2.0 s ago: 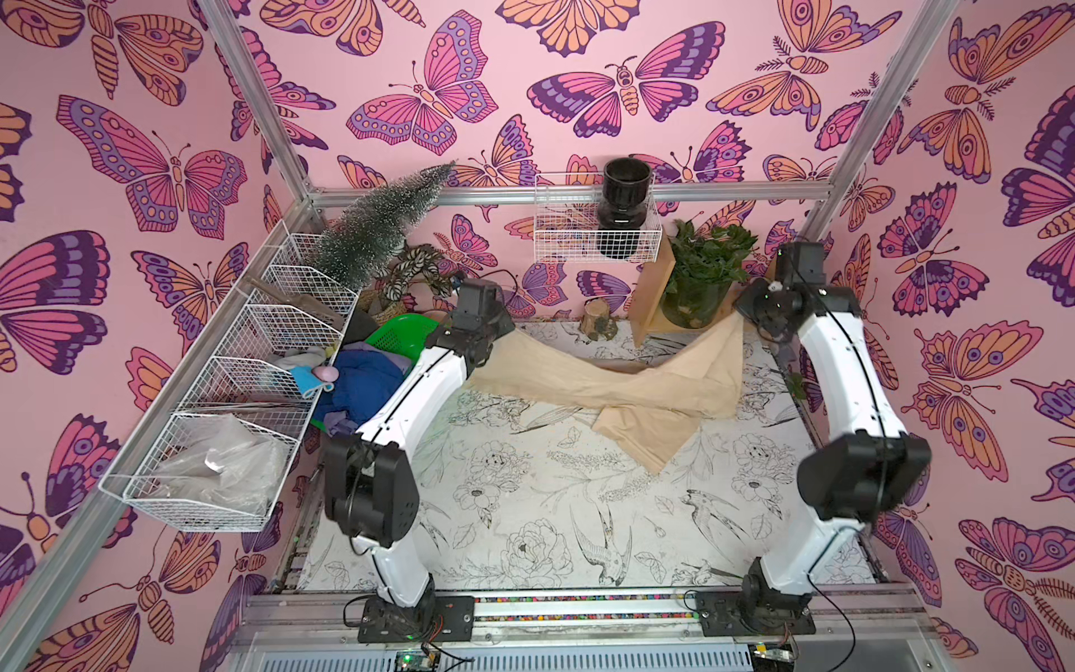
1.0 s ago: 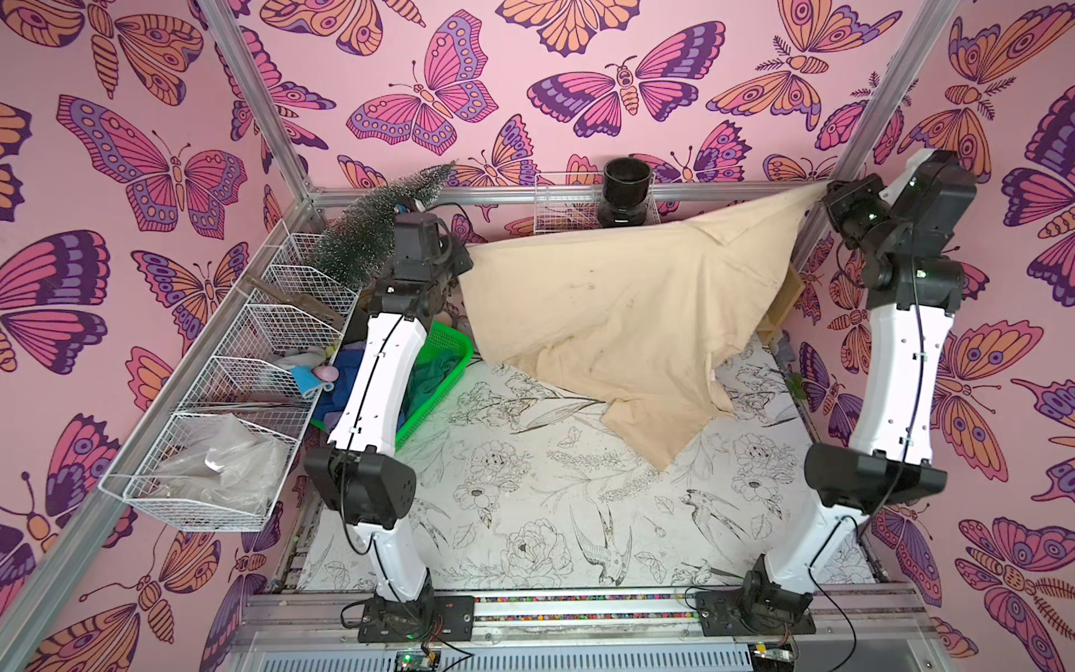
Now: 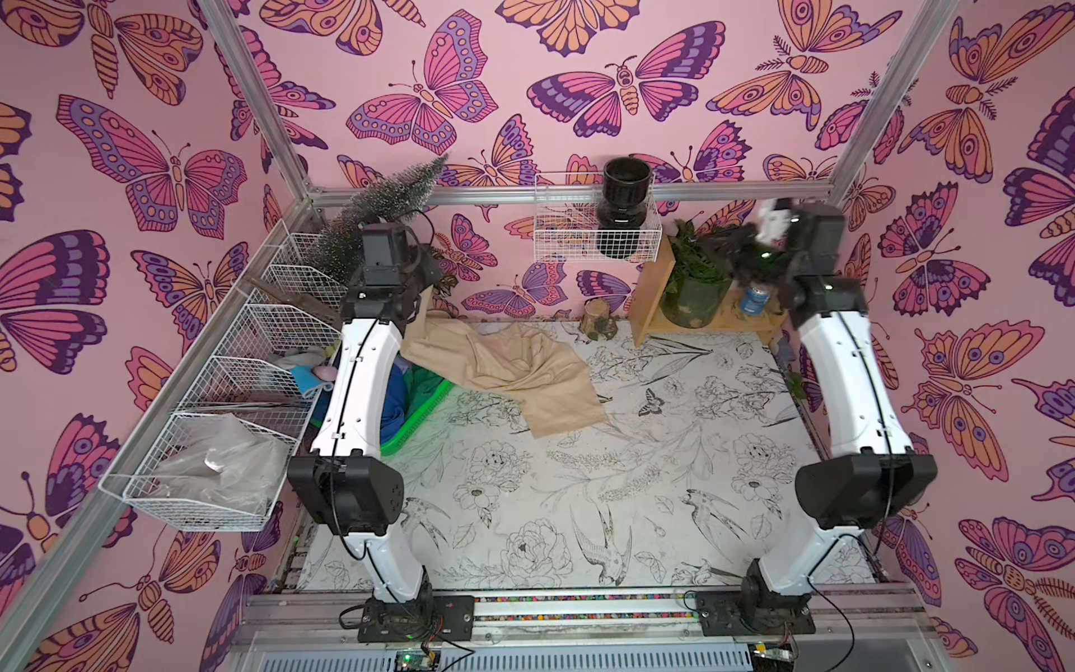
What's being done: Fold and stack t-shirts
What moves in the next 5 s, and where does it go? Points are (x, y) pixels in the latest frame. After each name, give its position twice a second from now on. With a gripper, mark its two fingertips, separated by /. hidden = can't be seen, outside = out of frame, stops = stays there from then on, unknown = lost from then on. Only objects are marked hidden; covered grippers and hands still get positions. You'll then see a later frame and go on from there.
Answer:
beige t-shirt: (511, 365) (515, 368) (519, 368) (528, 371) (537, 382) (580, 442) (576, 440) (569, 430) (575, 428) (589, 422) (603, 416)
robot's left gripper: (424, 263)/(424, 263) (445, 318)/(446, 318) (483, 389)/(483, 389) (560, 384)/(560, 384) (578, 359)/(579, 360) (606, 330)/(607, 330) (552, 301)/(552, 301) (559, 304)/(559, 304) (546, 310)/(547, 310) (524, 311)/(524, 311) (512, 308)/(513, 308)
robot's right gripper: (706, 235)/(708, 241) (582, 352)/(594, 361) (565, 326)/(572, 335) (550, 347)/(556, 355) (551, 363)/(557, 370) (576, 339)/(582, 346) (620, 365)/(630, 372) (598, 439)/(608, 443) (597, 440)/(597, 440) (703, 323)/(703, 323) (710, 419)/(710, 419)

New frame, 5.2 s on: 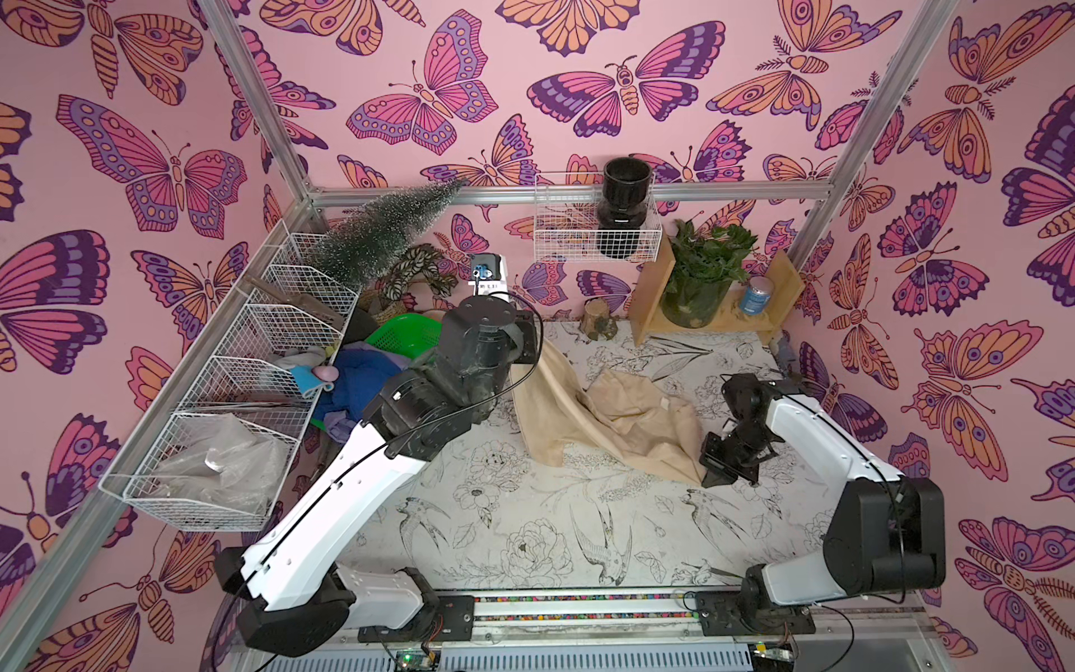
beige t-shirt: (608, 413) (619, 426) (623, 432) (621, 432) (621, 432) (621, 432) (621, 432) (621, 432) (621, 432) (616, 417) (623, 300)
robot's left gripper: (514, 307)/(515, 307) (526, 309)/(527, 309) (529, 313)/(529, 313) (526, 316)/(527, 316) (527, 318)/(527, 318) (524, 320)/(525, 320) (529, 321)/(530, 321) (530, 319)/(531, 319) (531, 319)/(531, 319) (522, 314)/(523, 314) (434, 233)/(434, 232)
robot's right gripper: (703, 483)/(703, 484) (683, 428)/(695, 437) (640, 411)/(650, 419) (636, 413)/(647, 421) (641, 429)/(653, 436) (649, 444)/(661, 451) (648, 419)/(659, 425) (649, 433)/(660, 439) (653, 435)/(653, 435) (674, 332)/(674, 333) (836, 170)/(836, 170)

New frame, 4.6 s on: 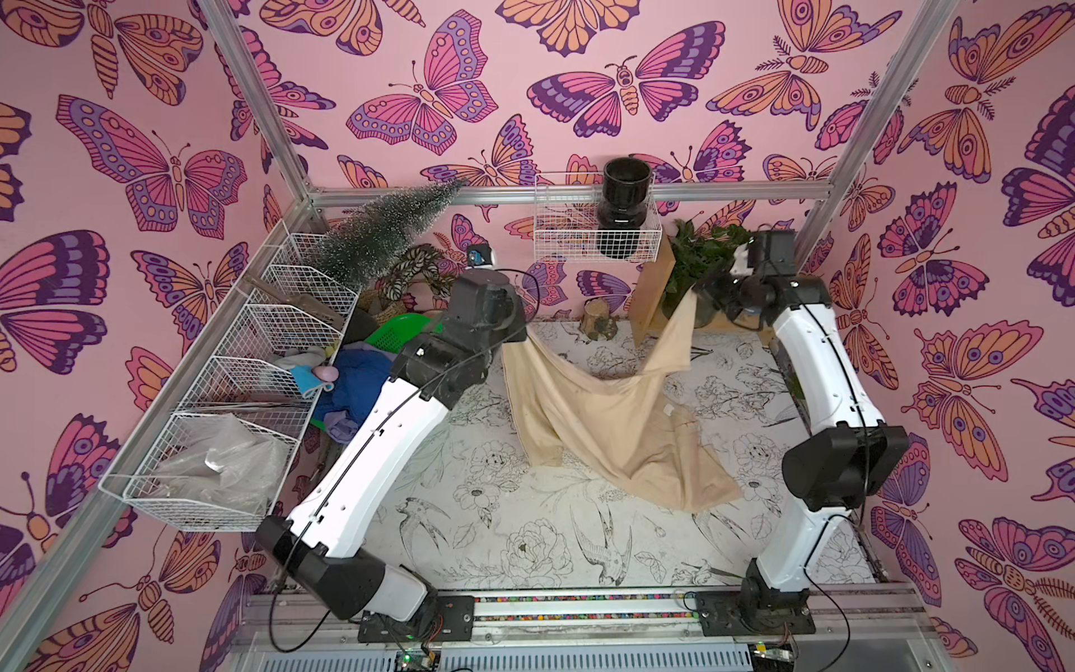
beige t-shirt: (615, 412) (625, 272) (660, 300) (599, 383) (597, 409) (598, 432) (599, 438) (600, 444) (598, 440) (593, 430) (591, 428)
robot's left gripper: (506, 303)/(506, 303) (439, 224)/(440, 224) (441, 285)/(441, 284) (476, 367)/(477, 367) (453, 412)/(454, 412) (443, 450)/(444, 450) (439, 482)/(439, 481) (464, 455)/(464, 455) (468, 443)/(468, 442) (461, 439)/(461, 439) (457, 436)/(458, 436)
robot's right gripper: (693, 289)/(693, 289) (874, 157)/(874, 157) (834, 245)/(834, 245) (733, 406)/(733, 406) (744, 493)/(744, 493) (758, 541)/(758, 541) (754, 542)/(754, 542) (744, 496)/(744, 497) (715, 449)/(715, 449) (706, 409)/(706, 409) (701, 402)/(701, 402)

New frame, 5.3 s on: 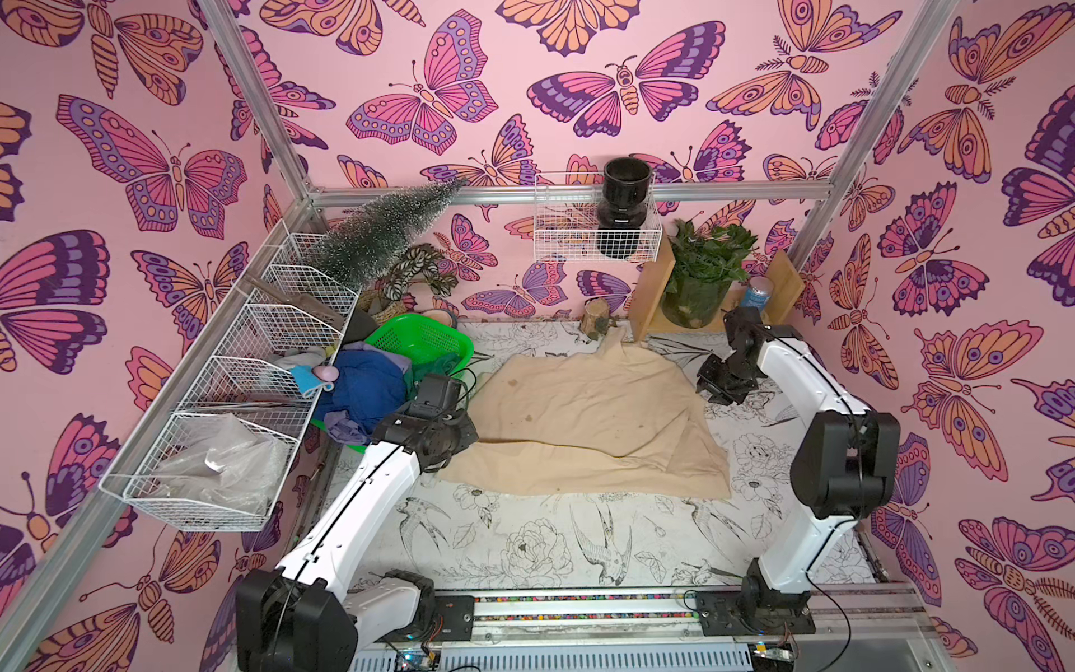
robot's left gripper: (460, 436)/(460, 436) (440, 441)/(440, 441) (441, 445)/(446, 442) (425, 435)/(437, 429) (422, 432)/(435, 425) (421, 433)/(433, 427) (421, 435)/(433, 429) (422, 434)/(432, 429) (425, 440)/(436, 434) (429, 435)/(441, 430) (434, 447)/(446, 442)
robot's right gripper: (697, 391)/(708, 399) (706, 406)/(717, 413) (698, 420)/(713, 431) (664, 454)/(678, 461) (650, 451)/(663, 458) (651, 460)/(664, 467) (650, 464)/(660, 469) (654, 452)/(655, 452) (643, 412)/(660, 419) (667, 367)/(681, 376) (667, 391)/(667, 392)

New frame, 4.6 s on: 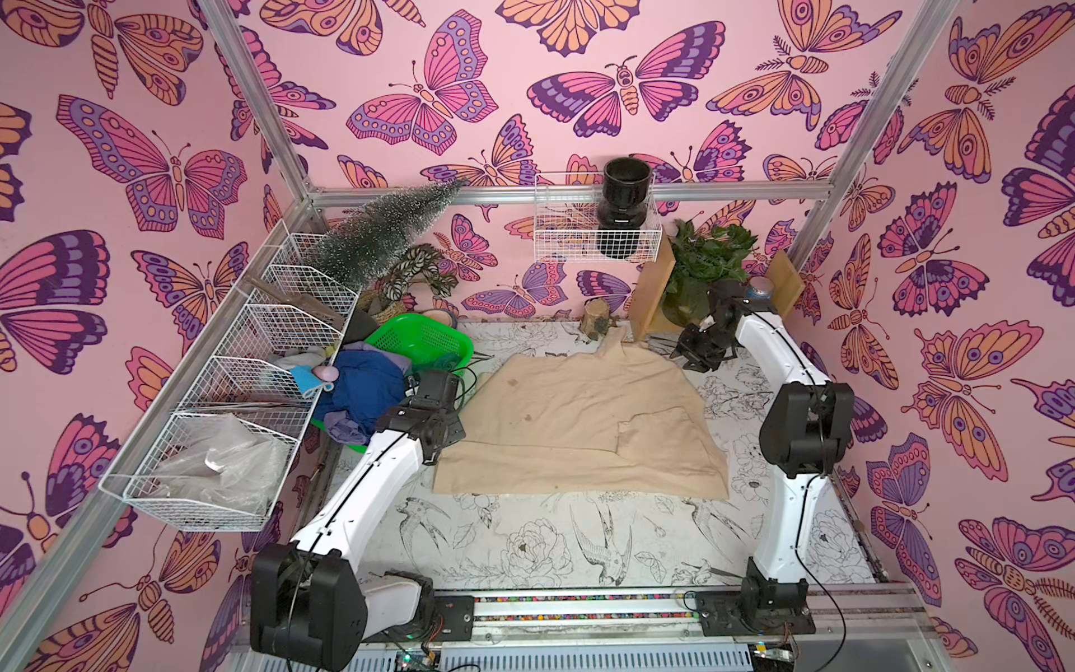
beige t-shirt: (588, 427) (588, 427) (588, 427) (594, 436) (605, 449) (610, 454) stops
robot's left gripper: (432, 436)/(444, 430) (433, 448)/(446, 443) (436, 447)/(449, 441) (439, 436)/(451, 431) (439, 435)/(452, 429) (467, 379)/(483, 373) (482, 385)/(496, 379) (481, 384)/(496, 379) (486, 374)/(491, 373) (491, 379)/(496, 378) (492, 384)/(492, 384)
robot's right gripper: (670, 356)/(682, 366) (666, 413)/(666, 413) (664, 455)/(664, 455) (664, 481)/(665, 481) (701, 523)/(701, 523) (674, 487)/(681, 487) (691, 495)/(700, 496) (701, 496)/(710, 497) (711, 501)/(720, 503) (716, 507)/(725, 508) (720, 489)/(728, 491)

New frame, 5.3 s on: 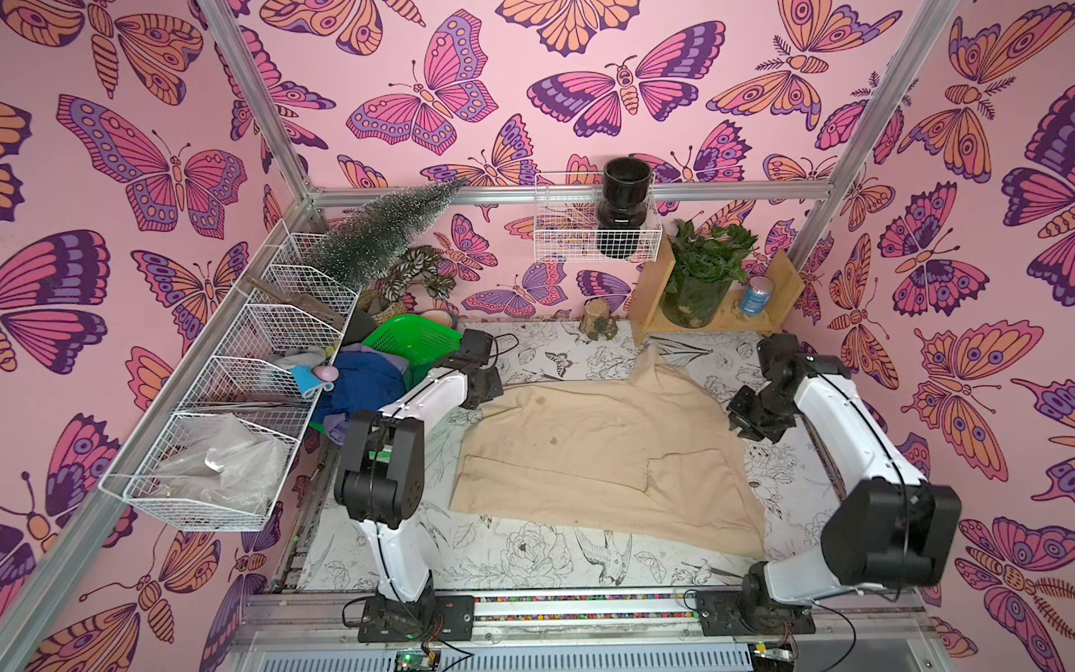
beige t-shirt: (613, 455) (619, 459) (627, 463) (628, 464) (628, 464) (628, 464) (627, 468) (622, 474) (616, 479) (611, 485) (610, 487)
robot's left gripper: (487, 392)/(488, 392) (488, 417)/(488, 417) (479, 429)/(479, 429) (478, 437)/(479, 437) (487, 439)/(487, 439) (496, 443)/(496, 442) (499, 426)/(499, 426) (485, 409)/(485, 409) (486, 410)/(487, 410) (481, 432)/(482, 432) (456, 441)/(462, 440)
robot's right gripper: (730, 428)/(737, 434) (695, 379)/(701, 388) (686, 370)/(692, 382) (665, 356)/(670, 367) (655, 367)/(655, 368) (661, 374)/(661, 374) (695, 364)/(696, 364) (725, 407)/(725, 407) (734, 462)/(735, 462) (739, 485)/(739, 485) (737, 486)/(737, 487)

